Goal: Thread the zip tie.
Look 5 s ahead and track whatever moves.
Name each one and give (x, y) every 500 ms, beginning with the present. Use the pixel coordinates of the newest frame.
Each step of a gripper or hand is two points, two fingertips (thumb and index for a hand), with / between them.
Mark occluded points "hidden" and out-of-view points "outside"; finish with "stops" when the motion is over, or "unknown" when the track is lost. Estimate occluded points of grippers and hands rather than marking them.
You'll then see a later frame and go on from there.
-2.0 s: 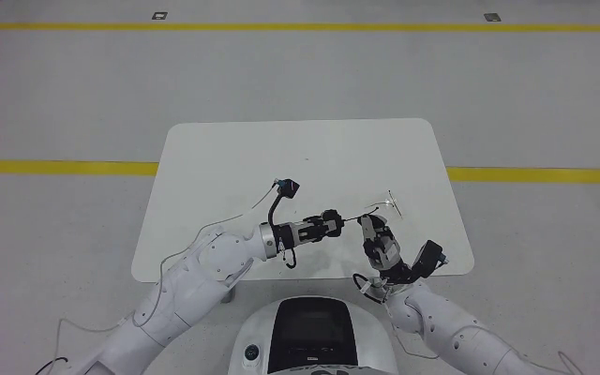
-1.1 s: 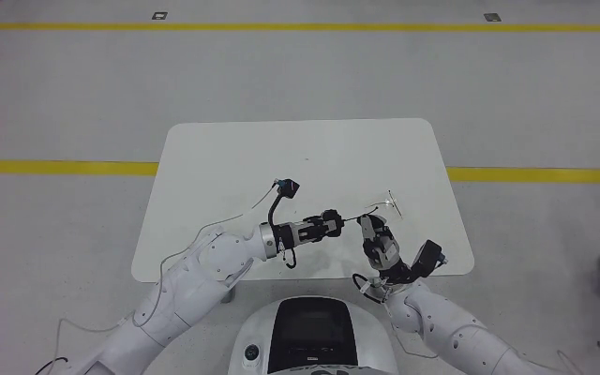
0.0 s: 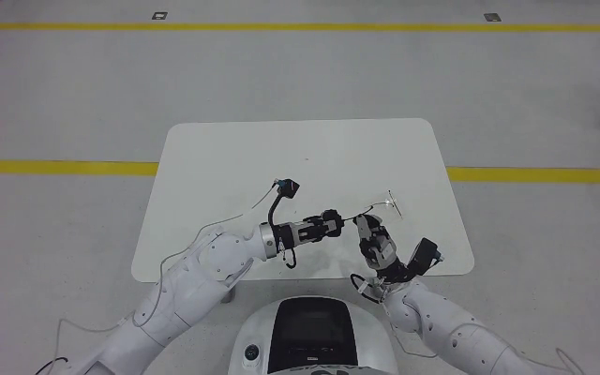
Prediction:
black zip tie: (358, 216) (358, 215) (357, 214) (355, 216) (356, 218) (359, 221) (358, 221) (352, 218) (346, 214) (343, 211) (342, 209)
black zip tie: (327, 223) (327, 223) (327, 223) (327, 223) (327, 223) (327, 223) (327, 223) (322, 222) (317, 221) stops
robot's left gripper: (342, 221)/(342, 221) (342, 221)/(342, 221) (342, 221)/(342, 221) (342, 221)/(342, 221) (342, 221)/(342, 221) (342, 221)/(342, 221) (342, 221)/(342, 221) (342, 221)/(342, 221) (339, 221)/(339, 221) (329, 213)/(329, 213) (329, 213)/(329, 213)
robot's right gripper: (358, 215)/(358, 214) (357, 215)/(357, 215) (357, 212)/(358, 212) (355, 215)/(356, 214) (352, 216)/(352, 215) (360, 231)/(375, 211) (360, 252)/(387, 215) (360, 252)/(387, 215) (354, 252)/(378, 218) (352, 245)/(370, 216) (354, 235)/(372, 213)

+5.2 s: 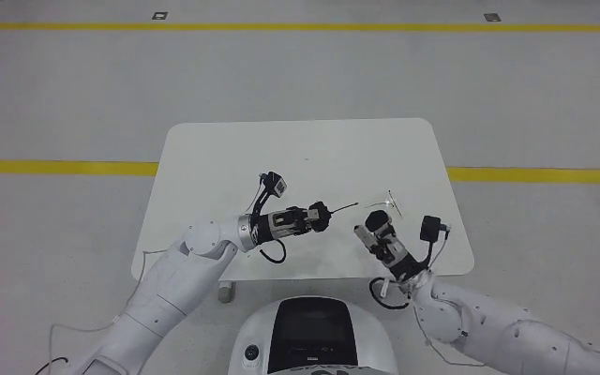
black zip tie: (342, 208) (342, 208) (342, 208) (342, 208) (342, 208) (342, 208) (343, 208) (351, 203) (361, 207) (357, 200) (353, 193)
black zip tie: (314, 217) (314, 217) (314, 217) (314, 217) (314, 217) (314, 217) (316, 217) (329, 218) (339, 222) (337, 216) (334, 211)
robot's left gripper: (329, 213)/(329, 213) (329, 213)/(329, 213) (329, 213)/(329, 213) (329, 213)/(329, 213) (329, 213)/(329, 213) (329, 213)/(329, 213) (330, 214)/(330, 214) (342, 218)/(342, 218) (354, 222)/(353, 222) (356, 213)/(356, 212) (346, 204)/(346, 204)
robot's right gripper: (356, 230)/(371, 214) (353, 222)/(366, 220) (351, 221)/(361, 222) (371, 225)/(367, 242) (371, 226)/(366, 244) (387, 217)/(368, 243) (389, 215)/(364, 243) (402, 203)/(364, 234) (395, 204)/(356, 236) (399, 198)/(353, 231) (398, 193)/(352, 225)

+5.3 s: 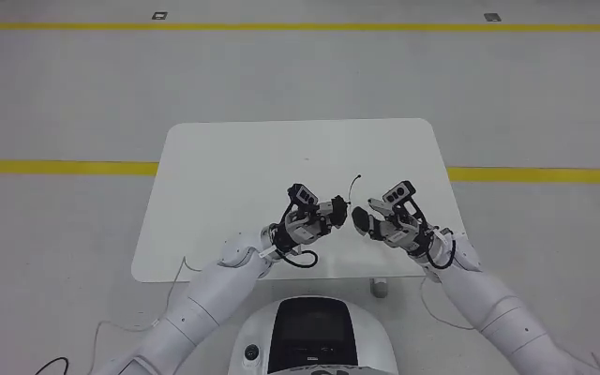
black zip tie: (351, 188) (351, 188) (350, 188) (348, 188) (349, 188) (345, 190) (346, 191) (351, 193) (354, 198) (357, 201) (360, 199)
robot's right gripper: (372, 199)/(350, 216) (357, 203)/(344, 214) (354, 204)/(345, 211) (351, 208)/(351, 208) (360, 202)/(346, 211) (356, 204)/(351, 207) (354, 206)/(353, 207) (354, 207)/(353, 207) (357, 204)/(356, 205) (363, 200)/(363, 200) (367, 198)/(367, 198)

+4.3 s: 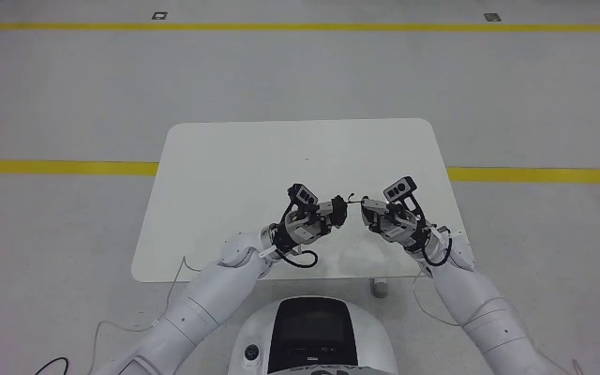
black zip tie: (355, 202) (359, 200) (362, 199) (364, 198) (365, 197) (366, 197) (367, 197) (369, 198) (370, 198) (368, 203) (366, 209)
robot's right gripper: (361, 202)/(360, 202) (366, 198)/(365, 199) (370, 197)/(369, 197) (372, 195)/(372, 196) (374, 194)/(373, 195) (376, 195)/(376, 195) (379, 195)/(378, 195) (383, 195)/(382, 195) (385, 194)/(385, 195) (395, 191)/(394, 191) (419, 180)/(380, 203)

